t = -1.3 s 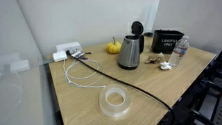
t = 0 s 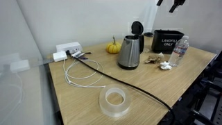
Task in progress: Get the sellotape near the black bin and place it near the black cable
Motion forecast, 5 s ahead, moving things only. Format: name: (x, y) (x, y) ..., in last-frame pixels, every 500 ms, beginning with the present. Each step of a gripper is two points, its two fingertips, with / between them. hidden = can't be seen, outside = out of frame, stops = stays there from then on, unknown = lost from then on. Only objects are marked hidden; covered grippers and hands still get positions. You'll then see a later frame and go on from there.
gripper: (170, 12)/(159, 6) (168, 14)/(156, 8) (166, 16)/(154, 10) (158, 29)/(146, 23) (155, 42)/(144, 37) (155, 42)/(143, 37) (155, 43)/(144, 39) (151, 45)/(142, 40) (149, 49)/(140, 44) (149, 53)/(140, 49) (148, 54)/(141, 50)

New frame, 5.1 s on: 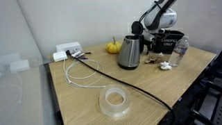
small sellotape in clear dispenser: (145, 51) (144, 51) (144, 47) (146, 42) (150, 50) (155, 58) (157, 66) (154, 73) (154, 77) (155, 77) (155, 78)
gripper: (147, 54)/(141, 50) (145, 53)/(142, 51) (144, 49)/(141, 47) (146, 42)/(143, 40) (154, 42)/(150, 39) (157, 54)/(152, 52) (158, 68)/(152, 66) (149, 72)/(144, 70) (156, 80)/(150, 78) (160, 79)/(146, 75) (160, 69)/(144, 63)

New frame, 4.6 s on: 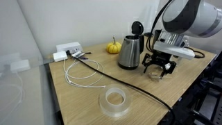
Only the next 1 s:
gripper: (160, 78)/(145, 73) (161, 69)/(145, 62) (165, 65)/(148, 57)

